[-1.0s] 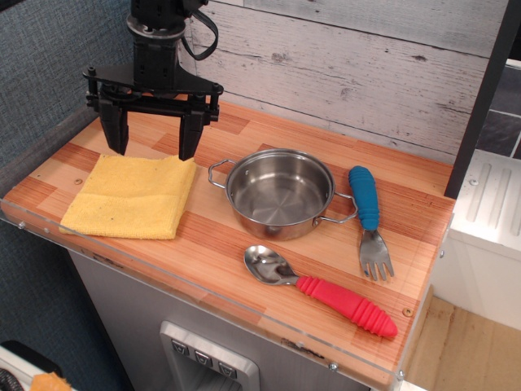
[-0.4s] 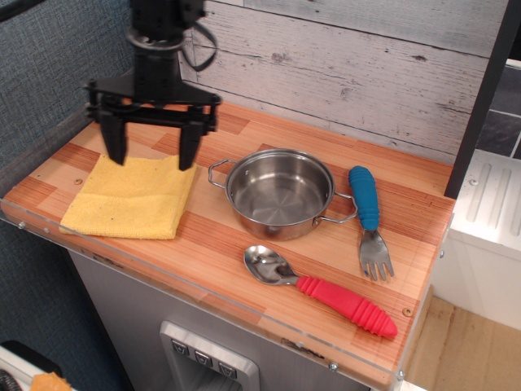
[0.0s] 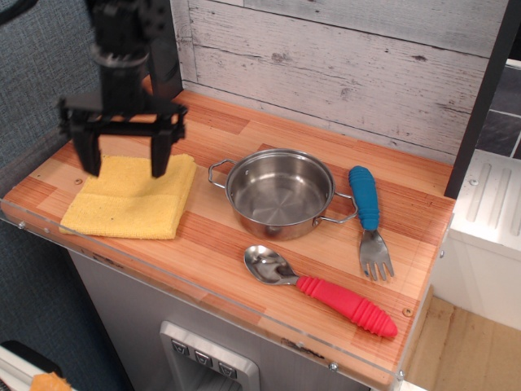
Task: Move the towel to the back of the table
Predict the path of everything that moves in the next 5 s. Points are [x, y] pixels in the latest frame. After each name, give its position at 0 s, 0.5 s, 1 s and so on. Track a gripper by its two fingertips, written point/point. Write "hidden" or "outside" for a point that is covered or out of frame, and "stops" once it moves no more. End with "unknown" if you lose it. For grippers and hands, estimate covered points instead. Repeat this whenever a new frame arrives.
yellow folded towel: [132, 197] [132, 197] [136, 186] [143, 171] [162, 151] [180, 133] [192, 127] [199, 127] [202, 133] [211, 137] [215, 135]
black robot gripper: [94, 175]/[157, 177] [110, 198]/[135, 197] [120, 193]/[133, 192] [130, 179]/[140, 179] [151, 158]/[160, 159] [169, 141]/[178, 141] [181, 135]/[190, 135] [186, 136]/[197, 136] [185, 142]/[201, 141] [167, 137]/[213, 135] [156, 119]/[211, 117]

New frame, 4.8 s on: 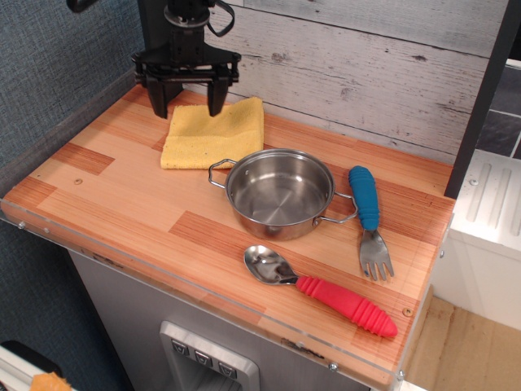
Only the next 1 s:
black robot gripper: [162, 117]/[214, 115] [147, 121]/[206, 120] [132, 124]/[197, 126]

